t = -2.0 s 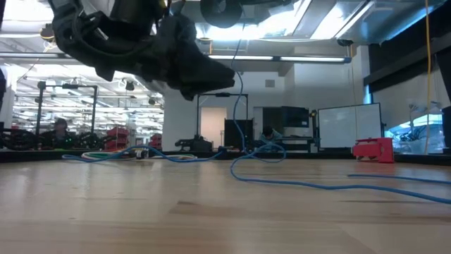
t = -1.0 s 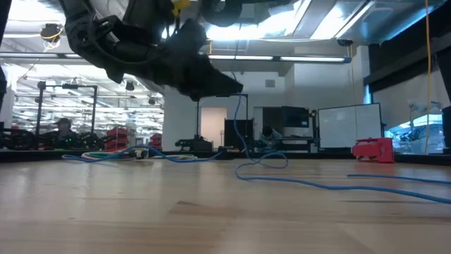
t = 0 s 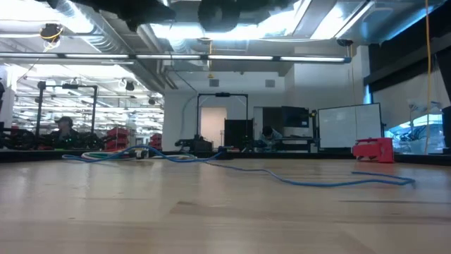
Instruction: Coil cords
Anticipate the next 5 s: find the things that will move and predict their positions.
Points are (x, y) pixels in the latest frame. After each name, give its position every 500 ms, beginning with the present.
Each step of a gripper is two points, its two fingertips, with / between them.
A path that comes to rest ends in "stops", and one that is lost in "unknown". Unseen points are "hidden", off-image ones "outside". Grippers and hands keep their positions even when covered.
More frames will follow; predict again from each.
blue cord: (243, 159) (241, 159) (240, 159) (240, 159) (240, 159) (237, 155) (233, 150) (229, 145) (233, 148) (238, 151) (237, 152)
black spool: (219, 13) (213, 28) (207, 40) (207, 37) (206, 34) (205, 27) (203, 19) (202, 11) stops
robot's left gripper: (175, 16)/(175, 16) (193, 11)/(193, 11) (215, 14)/(215, 14) (222, 10)/(222, 9) (222, 26)/(223, 23) (215, 57)/(217, 58) (201, 79)/(201, 81) (183, 51)/(181, 49) (149, 75)/(149, 76) (121, 91)/(121, 96) (165, 85)/(165, 85)
robot's right gripper: (232, 10)/(232, 10) (221, 43)/(221, 43) (219, 40)/(219, 40) (219, 39)/(219, 39) (218, 35)/(218, 35) (218, 28)/(218, 28) (215, 14)/(215, 14) stops

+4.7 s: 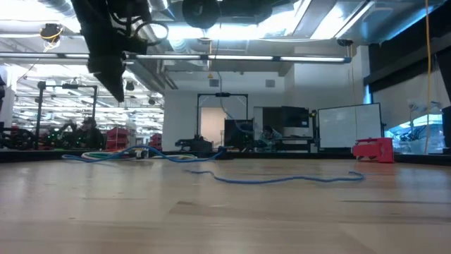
blue cord: (240, 152) (235, 152) (233, 152) (233, 152) (228, 153) (220, 155) (216, 154) stops
black spool: (201, 11) (201, 12) (201, 12) (202, 12) (200, 9) (197, 4) (194, 3) hidden hidden hidden (199, 59)
robot's left gripper: (122, 97)/(121, 100) (188, 81)/(187, 80) (210, 91)/(210, 89) (213, 95)/(213, 94) (206, 107)/(206, 107) (189, 84)/(189, 84) (177, 90)/(177, 90) (193, 57)/(193, 57) (184, 75)/(184, 75) (159, 42)/(159, 42) (169, 28)/(169, 28)
robot's right gripper: (215, 14)/(215, 14) (215, 15)/(215, 15) (214, 15)/(215, 15) (214, 15)/(214, 15) (211, 9)/(211, 9) outside (208, 3)/(208, 3) outside outside (215, 34)/(215, 34) (215, 66)/(215, 66)

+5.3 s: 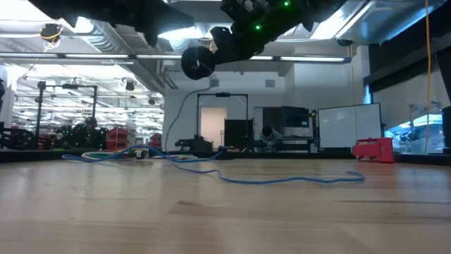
blue cord: (215, 155) (218, 155) (218, 152) (218, 152) (220, 150) (221, 149) (221, 149) (199, 143) (174, 135) (167, 131) (169, 127)
black spool: (198, 63) (194, 47) (192, 9) (197, 2) hidden hidden hidden (203, 2) (192, 35) (183, 48) (179, 33)
robot's left gripper: (192, 22)/(192, 22) (214, 54)/(214, 54) (215, 55)/(215, 55) (215, 55)/(215, 54) (215, 54)/(215, 54) (215, 55)/(215, 55) (213, 58)/(213, 58) (171, 47)/(171, 47) (149, 23)/(149, 23) (178, 30)/(178, 30) (196, 48)/(196, 48)
robot's right gripper: (211, 63)/(211, 63) (205, 46)/(205, 46) (207, 8)/(207, 8) outside outside outside outside outside (204, 39)/(204, 39) (197, 63)/(197, 63) (190, 37)/(190, 37)

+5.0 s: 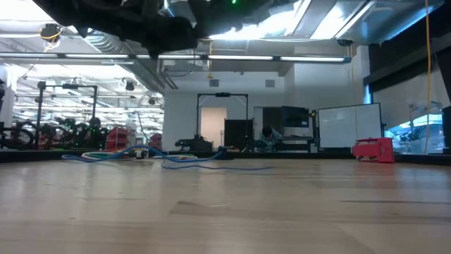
blue cord: (169, 127) (169, 127) (169, 126) (173, 123) (176, 121) (176, 120) (175, 120) (173, 120) (180, 119) (187, 118) (194, 116)
black spool: (179, 33) (174, 12) (173, 6) hidden hidden hidden hidden (183, 0) (188, 12) (193, 24) (197, 36)
robot's left gripper: (196, 48)/(196, 48) (197, 43)/(197, 43) (199, 36)/(199, 36) (200, 15)/(200, 15) (200, 20)/(202, 18) (201, 23)/(202, 21) (199, 29)/(199, 29) (168, 25)/(168, 25) (159, 2)/(159, 1) (166, 35)/(165, 35) (169, 47)/(169, 46)
robot's right gripper: (190, 37)/(190, 37) (187, 10)/(187, 10) (188, 1)/(188, 1) outside outside outside outside outside (203, 46)/(203, 46) (201, 34)/(202, 34) (210, 38)/(210, 38)

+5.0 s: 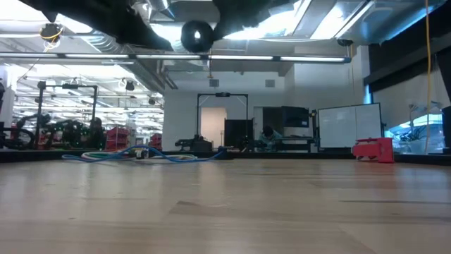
blue cord: (194, 116) (200, 116) (205, 116) (210, 117) (210, 117) (210, 118) (211, 118) (212, 116) (211, 116) stops
black spool: (197, 36) (196, 32) (194, 27) (193, 24) (193, 26) (193, 28) (193, 29) (192, 27) (192, 27) (191, 26) (190, 24)
robot's left gripper: (169, 47)/(169, 46) (179, 72)/(178, 73) (193, 86)/(192, 86) (195, 81)/(194, 81) (198, 85)/(197, 85) (198, 84)/(198, 84) (196, 94)/(195, 94) (200, 86)/(200, 85) stops
robot's right gripper: (210, 38)/(210, 38) (206, 32)/(206, 32) (206, 31)/(206, 31) (206, 32)/(206, 32) (206, 36)/(206, 36) (206, 36)/(206, 36) (206, 37)/(206, 37) (205, 34)/(205, 34) (205, 35)/(205, 35) (205, 35)/(205, 35) (202, 32)/(203, 32)

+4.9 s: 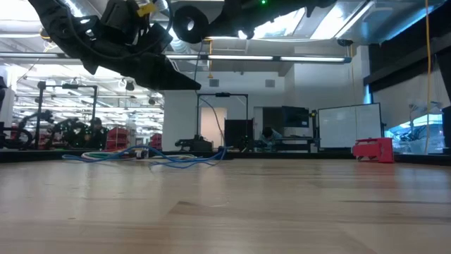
blue cord: (209, 116) (209, 116) (208, 117) (206, 118) (203, 116) (199, 115) (203, 117) (204, 119) (203, 119) (197, 117) (187, 114)
black spool: (190, 24) (188, 22) (189, 26) (190, 30) (196, 34) (202, 37) (206, 40) stops
robot's left gripper: (200, 88)/(200, 88) (200, 88)/(200, 88) (200, 87)/(200, 87) (195, 91)/(195, 91) (174, 55)/(174, 55) (174, 34)/(174, 34) (183, 28)/(183, 28) (184, 30)/(184, 30) (187, 35)/(187, 35) (186, 18)/(186, 18) (205, 7)/(205, 5)
robot's right gripper: (203, 33)/(203, 33) (201, 32)/(201, 32) (202, 35)/(202, 35) (204, 40)/(204, 41) (207, 45)/(207, 45) (213, 54)/(213, 54) (216, 58)/(216, 58) (215, 57)/(215, 56) (212, 55)/(213, 55) stops

